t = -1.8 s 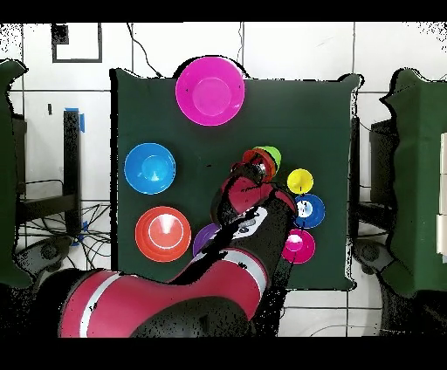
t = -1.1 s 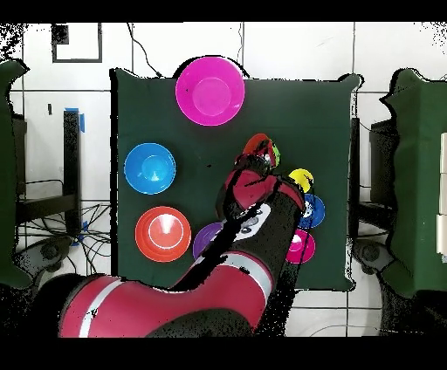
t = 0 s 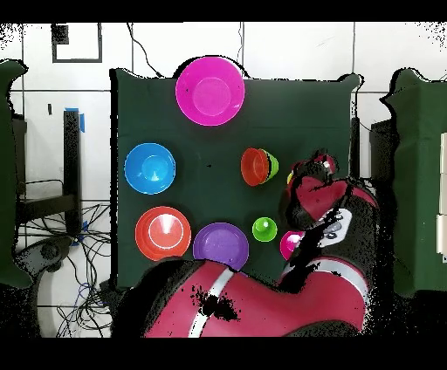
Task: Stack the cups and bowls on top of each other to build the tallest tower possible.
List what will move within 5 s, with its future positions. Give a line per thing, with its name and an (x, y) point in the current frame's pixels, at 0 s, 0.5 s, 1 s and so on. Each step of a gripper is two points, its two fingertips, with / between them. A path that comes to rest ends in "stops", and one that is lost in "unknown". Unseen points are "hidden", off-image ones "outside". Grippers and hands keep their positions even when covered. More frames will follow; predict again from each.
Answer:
small red bowl: (257, 167) (256, 166) (257, 165) (257, 163) (261, 169) (269, 183) (268, 185) (262, 185) (261, 183) (260, 184) (257, 185)
small green bowl: (266, 166) (266, 165) (266, 164) (266, 163) (267, 166) (269, 174) (268, 176) (265, 176) (263, 174) (260, 176) (257, 177)
gripper: (318, 150)/(318, 150) (295, 146)/(295, 146) (246, 135)/(246, 135) (241, 142)/(241, 142) (258, 163)/(258, 163) (266, 183)/(266, 183) (265, 185)/(265, 185) (261, 189)/(261, 189) (267, 186)/(267, 186) (280, 174)/(280, 174) (284, 163)/(284, 163)

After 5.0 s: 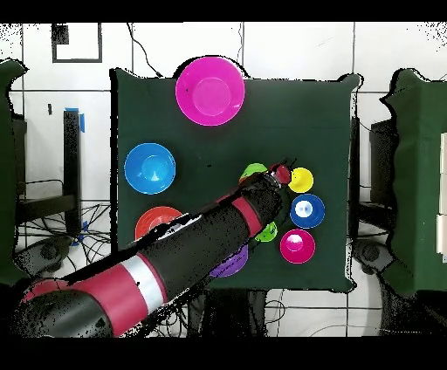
small red bowl: (256, 185) (266, 184) stops
small green bowl: (256, 177) (263, 175) stops
gripper: (286, 160)/(286, 160) (282, 161)/(282, 161) (273, 165)/(273, 165) (264, 167)/(264, 167) (263, 169)/(263, 169) (267, 182)/(267, 182) (266, 193)/(266, 193) (264, 203)/(264, 203) (262, 207)/(262, 207) (260, 205)/(260, 205) (259, 191)/(259, 191)

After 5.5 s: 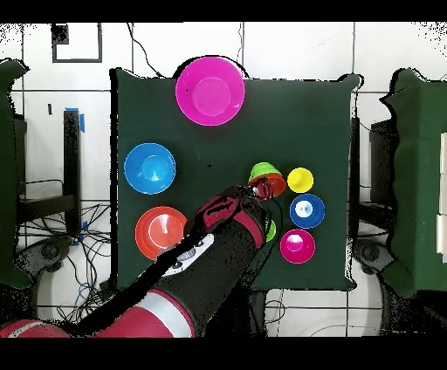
small red bowl: (267, 185) (268, 185) (268, 185) (268, 185) (268, 185) (272, 188) (273, 200) stops
gripper: (263, 176)/(263, 176) (274, 164)/(274, 164) (273, 161)/(273, 161) (259, 167)/(259, 167) (254, 179)/(254, 179) (260, 181)/(260, 181) (265, 188)/(265, 188) (266, 190)/(266, 190) (266, 189)/(266, 189) (265, 194)/(265, 194) (262, 201)/(262, 201)

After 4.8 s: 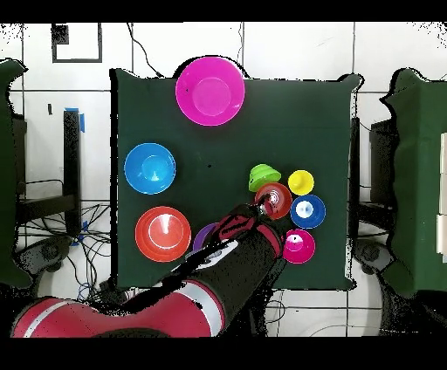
small green bowl: (265, 178) (265, 178) (265, 178) (265, 178) (264, 177) (257, 164) (257, 158) stops
gripper: (263, 198)/(263, 198) (259, 202)/(259, 202) (259, 201)/(259, 201) (264, 198)/(264, 198) (261, 179)/(261, 179) (254, 163)/(254, 163) (254, 160)/(254, 160) (255, 162)/(255, 162) (257, 164)/(257, 164) (262, 161)/(262, 161) (267, 167)/(270, 168)

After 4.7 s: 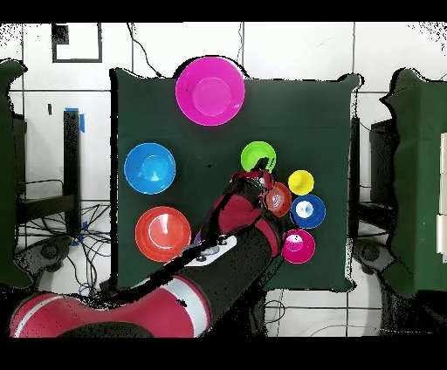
small red bowl: (273, 200) (273, 200) (273, 198) (271, 191) (268, 191) (265, 191) (269, 191) (269, 190) (269, 193) (272, 192) (276, 186)
small green bowl: (258, 158) (259, 159) (263, 165) (269, 155) stops
gripper: (263, 159)/(263, 159) (263, 175)/(276, 176) (246, 184)/(258, 185) (237, 184)/(249, 187) (235, 184)/(247, 186) (241, 188)/(241, 188) (248, 188)/(248, 188) (247, 186)/(247, 186) (246, 192)/(246, 192) (250, 192)/(250, 192) (254, 180)/(254, 180)

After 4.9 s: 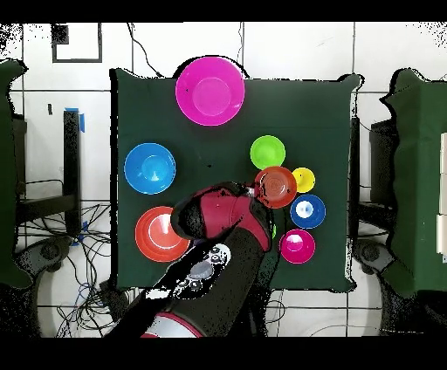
small red bowl: (276, 187) (280, 171) (288, 154) (289, 142) (285, 137) (279, 139) (274, 142) (269, 142) stops
gripper: (254, 181)/(254, 181) (258, 165)/(258, 165) (265, 147)/(265, 147) (266, 136)/(266, 136) (262, 133)/(262, 133) (255, 134)/(255, 134) (251, 139)/(251, 139) (246, 140)/(246, 140) stops

